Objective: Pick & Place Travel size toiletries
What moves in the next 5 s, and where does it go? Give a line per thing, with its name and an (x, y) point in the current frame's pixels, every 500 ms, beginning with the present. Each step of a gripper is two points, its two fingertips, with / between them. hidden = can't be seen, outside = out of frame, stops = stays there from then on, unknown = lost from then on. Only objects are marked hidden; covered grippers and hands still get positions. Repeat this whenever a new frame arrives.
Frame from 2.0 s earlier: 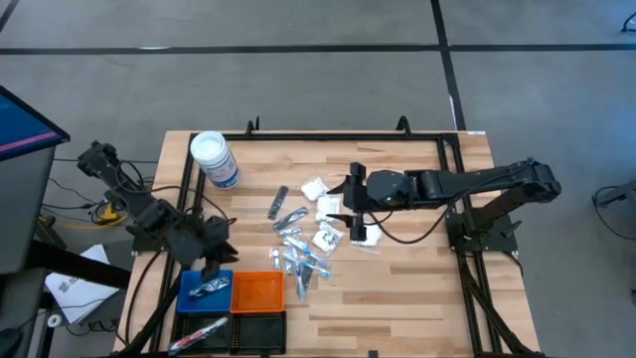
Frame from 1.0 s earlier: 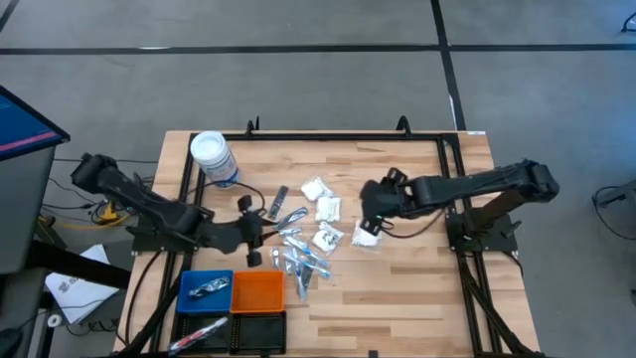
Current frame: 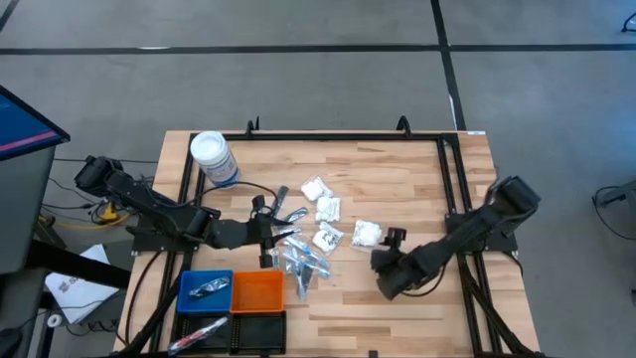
clear bag of white cotton swabs: (367, 235) (363, 223) (361, 215) (360, 213) (360, 213) (357, 213) (350, 214) (343, 216) (343, 226) (333, 238) (329, 239)
robot's left gripper: (294, 224)/(295, 231) (294, 226)/(295, 233) (294, 226)/(295, 233) (294, 226)/(295, 233) (294, 226)/(295, 233) (294, 226)/(295, 233) (294, 226)/(295, 233) (294, 226)/(295, 233) (296, 226)/(296, 233) (301, 226)/(293, 249) (311, 213)/(298, 239)
robot's right gripper: (376, 260)/(379, 243) (373, 242)/(376, 229) (373, 226)/(373, 226) (369, 247)/(370, 243) (367, 237)/(370, 224) (365, 220)/(369, 210) (367, 211)/(367, 211) (358, 209)/(359, 209) (358, 232)/(358, 232) (343, 254)/(343, 254) (337, 254)/(337, 254)

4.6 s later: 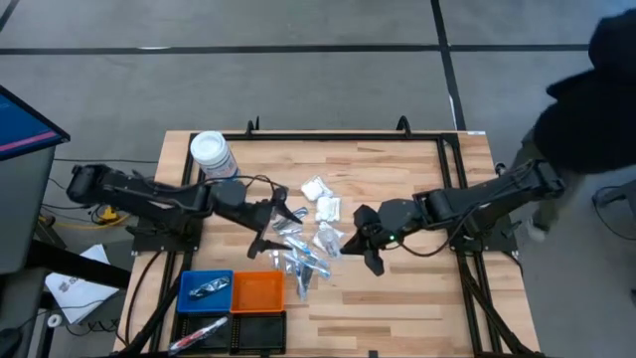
clear bag of white cotton swabs: (330, 241) (328, 239) (327, 237) (322, 235) (319, 237) (306, 262) (273, 302) (268, 310) (270, 299) (273, 253) (259, 242)
robot's left gripper: (303, 224)/(293, 249) (315, 214)/(302, 240) (329, 223)/(312, 246) (330, 230)/(315, 253) (325, 237)/(323, 241) (305, 266)/(304, 267) (272, 308)/(270, 308) (270, 313)/(269, 314) (273, 307)/(272, 307) (286, 240)/(286, 242) (266, 240)/(266, 241)
robot's right gripper: (341, 253)/(341, 253) (337, 254)/(337, 254) (335, 248)/(335, 248) (333, 242)/(333, 242) (332, 238)/(332, 238) (339, 268)/(334, 248) (324, 284)/(314, 268) (300, 270)/(294, 264) (294, 275)/(288, 273) (283, 255)/(282, 246) (279, 259)/(279, 258)

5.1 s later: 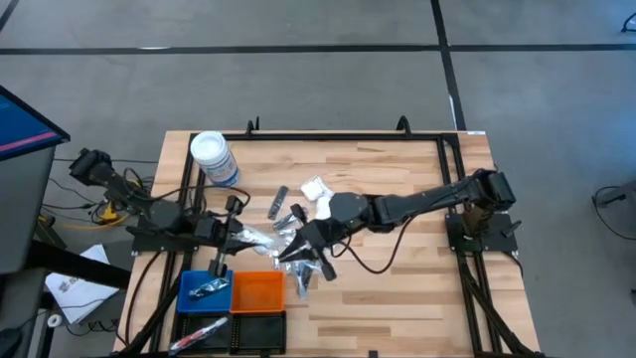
clear bag of white cotton swabs: (256, 240) (250, 237) (248, 234) (264, 227) (264, 232) (261, 234) (264, 241) (273, 255) (280, 266) (283, 270) (285, 273)
robot's left gripper: (263, 240)/(263, 241) (258, 231)/(258, 233) (256, 231)/(256, 233) (267, 228)/(267, 229) (265, 232)/(265, 235) (262, 240)/(262, 245) (245, 220)/(251, 247) (224, 220)/(229, 248) (246, 263)/(245, 285) (261, 254)/(258, 272) (274, 262)/(272, 278)
robot's right gripper: (279, 261)/(278, 258) (276, 257)/(270, 240) (269, 253)/(263, 232) (262, 245)/(257, 226) (261, 243)/(258, 229) (261, 243)/(260, 240) (264, 247)/(264, 246) (277, 259)/(277, 258) (286, 281)/(286, 279) (287, 283)/(287, 282) (289, 278)/(289, 278)

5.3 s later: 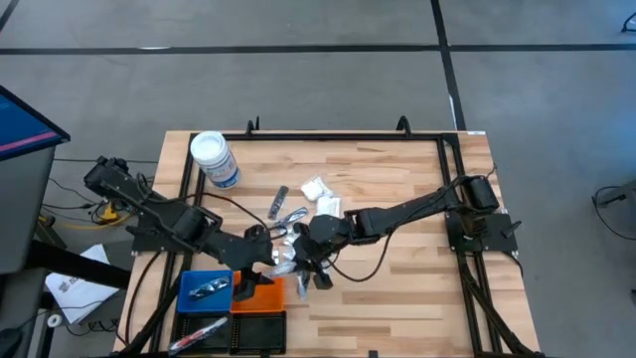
clear bag of white cotton swabs: (283, 268) (283, 261) (275, 266) (258, 310) (252, 331) (249, 333) (245, 330) (243, 328) (240, 330) stops
robot's left gripper: (277, 266)/(275, 282) (281, 258)/(281, 266) (275, 259)/(275, 259) (255, 296)/(255, 296) (255, 322)/(255, 322) (253, 326)/(253, 326) (245, 323)/(245, 323) (245, 320)/(245, 320) (239, 326)/(244, 327) (233, 326)/(243, 329) (247, 301)/(254, 305)
robot's right gripper: (287, 271)/(286, 270) (286, 270)/(286, 268) (296, 278)/(292, 268) (303, 272)/(294, 256) (310, 281)/(298, 268) (310, 307)/(295, 293) (300, 307)/(288, 292) (295, 309)/(284, 293) (295, 309)/(285, 294) (295, 309)/(285, 294) (300, 305)/(290, 290)

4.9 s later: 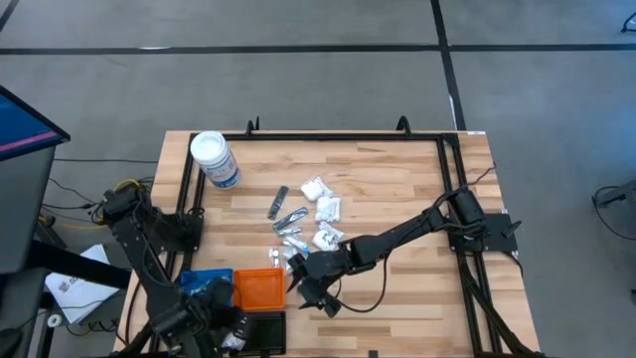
robot's left gripper: (239, 309)/(247, 313) (263, 271)/(268, 278) (264, 243)/(270, 250) (246, 200)/(252, 206) (253, 190)/(259, 195) (281, 202)/(284, 209) (285, 227)/(285, 234) (282, 242)/(282, 243) (287, 249)/(287, 249) (296, 241)/(296, 241) (288, 250)/(288, 250)
robot's right gripper: (298, 308)/(287, 292) (307, 288)/(300, 275) (324, 291)/(322, 285) (325, 236)/(325, 232) (314, 198)/(314, 194) (309, 206)/(308, 194) (308, 214)/(306, 202) (310, 223)/(309, 214) (311, 230)/(309, 223) stops

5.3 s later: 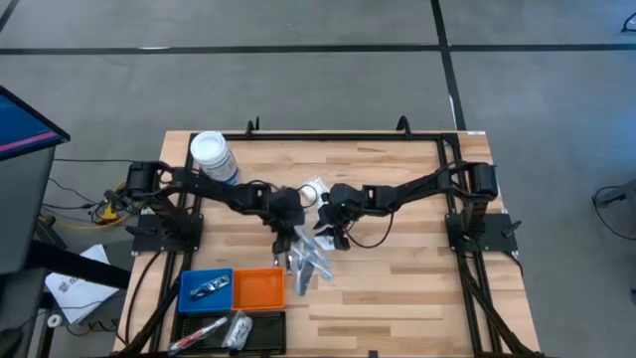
small toothpaste tube: (296, 242) (295, 241) (296, 241) (297, 241) (297, 241) hidden (300, 237) (289, 223) hidden (266, 284) (263, 297)
robot's left gripper: (298, 240)/(298, 240) (291, 237)/(291, 237) (297, 230)/(297, 238) (303, 232)/(303, 241) (303, 234)/(302, 246) (303, 235)/(302, 246) (302, 227)/(302, 229) (284, 229)/(284, 231) (269, 265)/(269, 268) (269, 283)/(269, 286) (266, 282)/(266, 289)

